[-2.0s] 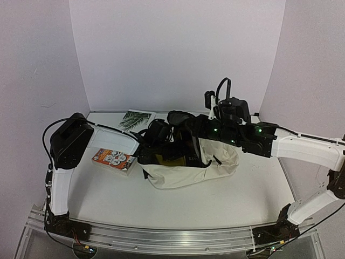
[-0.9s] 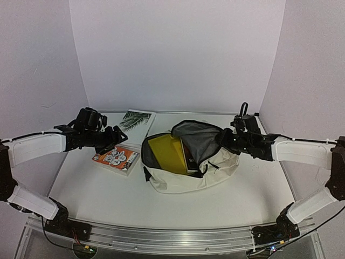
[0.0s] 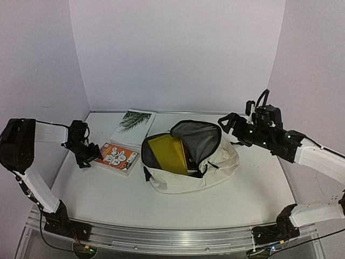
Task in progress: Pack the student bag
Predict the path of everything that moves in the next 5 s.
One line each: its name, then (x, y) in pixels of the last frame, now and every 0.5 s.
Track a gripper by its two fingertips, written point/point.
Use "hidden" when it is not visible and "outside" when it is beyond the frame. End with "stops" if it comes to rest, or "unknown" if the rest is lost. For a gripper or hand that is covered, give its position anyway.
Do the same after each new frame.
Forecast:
orange paperback book: (115, 159) (118, 159) (119, 159) (119, 159) (119, 159) (119, 159) (122, 159) (126, 160) (124, 163) (126, 162) (128, 162)
yellow book: (169, 155) (169, 155) (169, 155) (169, 155) (169, 155) (169, 155) (170, 155) (173, 155) (176, 158) stops
robot's left gripper: (90, 165)/(102, 158) (97, 159)/(100, 157) (98, 156)/(98, 156) (92, 150)/(95, 148) (94, 162)/(100, 155) (98, 160)/(103, 154) (102, 156)/(105, 153) (107, 156)/(111, 153) (110, 168)/(116, 162) (114, 167)/(118, 161) (117, 162)/(118, 160)
robot's right gripper: (219, 121)/(235, 131) (219, 122)/(234, 132) (212, 121)/(228, 129) (168, 127)/(186, 128) (121, 153)/(139, 147) (117, 161)/(134, 155) (127, 159)/(143, 156) (127, 164)/(143, 162) (128, 168)/(142, 168) stops

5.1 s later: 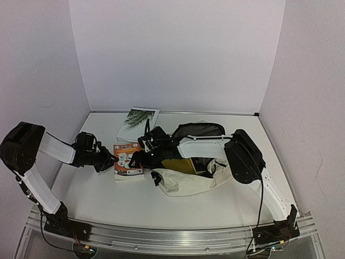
orange paperback book: (128, 161) (129, 159) (126, 148) (129, 139) (131, 139) (148, 146) (166, 159) (166, 174) (165, 180) (165, 180) (164, 172)
robot's left gripper: (117, 162)/(118, 160) (117, 156)/(119, 154) (112, 145)/(114, 143) (115, 136)/(116, 134) (117, 136)/(118, 134) (107, 129)/(117, 122) (134, 137)/(144, 138) (151, 150)/(155, 150) (153, 154)/(153, 152) (153, 155)/(153, 154) (152, 155)/(152, 154)
robot's right gripper: (130, 167)/(143, 168) (130, 165)/(145, 166) (140, 136)/(155, 141) (135, 136)/(146, 142) (137, 137)/(139, 139) (157, 140)/(159, 140) (171, 163)/(174, 163) (170, 178)/(171, 177) (170, 176)/(170, 175) (170, 176)/(170, 175) (172, 168)/(173, 166)

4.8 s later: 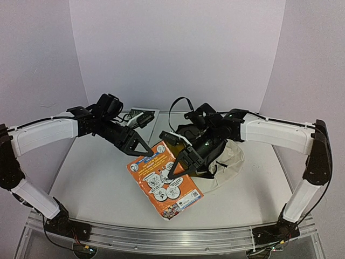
orange paperback book: (165, 180) (163, 159) (161, 135) (162, 113) (164, 112) (165, 113) (163, 121) (162, 126) (155, 128) (147, 129) (152, 135)
robot's left gripper: (153, 156)/(152, 155) (152, 148)/(153, 148) (136, 121)/(137, 120) (137, 105)/(137, 103) (139, 103)/(138, 101) (142, 108)/(142, 103) (143, 121)/(145, 118) (144, 125)/(145, 123) (132, 133)/(133, 130) (131, 130)/(133, 127) (132, 136)/(134, 133)
robot's right gripper: (170, 176)/(170, 175) (175, 157)/(179, 157) (197, 117)/(203, 123) (195, 114)/(198, 123) (184, 116)/(185, 121) (184, 118)/(184, 120) (182, 123)/(182, 126) (181, 124)/(182, 128) (196, 111)/(209, 113) (202, 131)/(218, 125) (194, 127)/(204, 123)

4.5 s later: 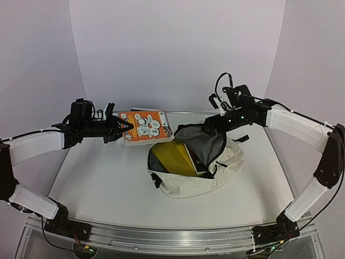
orange paperback book: (146, 128) (151, 135) (156, 141) (162, 148) (172, 146) (181, 147) (188, 151) (191, 151) (191, 152) (198, 150) (204, 149)
cream backpack: (196, 161) (196, 159) (196, 156) (197, 153) (198, 152) (198, 152) (198, 151) (198, 151) (199, 150) (203, 149) (206, 148)
yellow book: (176, 159) (177, 158) (178, 157) (178, 156) (180, 156) (181, 155) (181, 155) (181, 154) (182, 154) (187, 152) (190, 151)
dark paperback book: (202, 157) (202, 156) (202, 156) (203, 155) (204, 154) (204, 154) (204, 154) (205, 153) (206, 153) (210, 151) (213, 150)
robot's left gripper: (131, 129)/(133, 126) (132, 135)/(134, 132) (132, 139)/(134, 136) (148, 149)/(149, 146) (160, 150)/(161, 147) (166, 150)/(168, 147) (176, 152)/(178, 149) (175, 159)/(183, 152) (167, 159)/(178, 154) (178, 161)/(185, 158) (189, 156)/(195, 154)
robot's right gripper: (203, 130)/(219, 124) (194, 127)/(205, 122) (197, 125)/(198, 125) (205, 99)/(205, 99) (205, 99)/(205, 99) (204, 98)/(205, 98) (197, 98)/(198, 98) stops

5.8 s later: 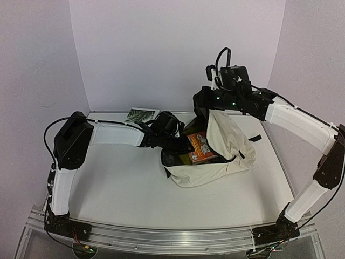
orange paperback book: (205, 146) (201, 146) (203, 146) (200, 150) (197, 153) (195, 156) (195, 156) (195, 156) (195, 156) hidden hidden
cream backpack: (208, 147) (203, 146) (204, 146) (202, 150) (201, 154) (199, 158) (199, 161) stops
yellow book: (191, 151) (185, 150) (185, 150) (183, 154) (181, 158) (179, 161) (178, 161) (178, 161) (178, 161) hidden hidden
dark paperback book: (215, 149) (209, 150) (210, 149) (209, 153) (207, 157) (206, 160) (206, 160) (206, 160) hidden hidden hidden
robot's left gripper: (188, 152)/(194, 151) (182, 153)/(188, 151) (188, 149)/(193, 147) (181, 151)/(191, 148) (165, 136)/(180, 132) (119, 129)/(132, 120) (112, 129)/(124, 119) (108, 131)/(120, 121) (106, 134)/(118, 123) (109, 134)/(120, 124) (112, 135)/(122, 126)
robot's right gripper: (194, 97)/(195, 97) (193, 95)/(194, 95) (184, 99)/(184, 99) (190, 100)/(191, 100) (196, 99)/(196, 99) (200, 108)/(200, 108) (215, 125)/(216, 125) (212, 127)/(222, 132) (214, 95)/(228, 102) (156, 114)/(168, 119) (142, 133)/(152, 137)

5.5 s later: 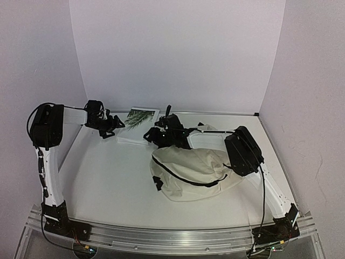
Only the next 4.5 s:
white palm-leaf book: (139, 126) (135, 131) (132, 136) (128, 147) (126, 153) (126, 153) (126, 154) (129, 152) (133, 150) (136, 148)
cream backpack: (199, 162) (200, 164) (200, 165) (202, 168) (204, 170) (204, 170) (204, 170) (204, 170) stops
robot's left gripper: (114, 134)/(124, 126) (119, 130)/(125, 125) (115, 142)/(120, 136) (107, 160)/(116, 151) (105, 162)/(115, 152) (103, 162)/(114, 150) (103, 164)/(113, 152) (110, 165)/(118, 151) (118, 162)/(126, 150) (120, 161)/(127, 152)
robot's right gripper: (146, 137)/(154, 141) (144, 138)/(150, 141) (144, 145)/(148, 146) (141, 164)/(148, 164) (143, 161)/(150, 162) (142, 162)/(146, 163) (148, 161)/(148, 161) (150, 159)/(150, 159) (151, 154)/(157, 158) (150, 155)/(156, 158)

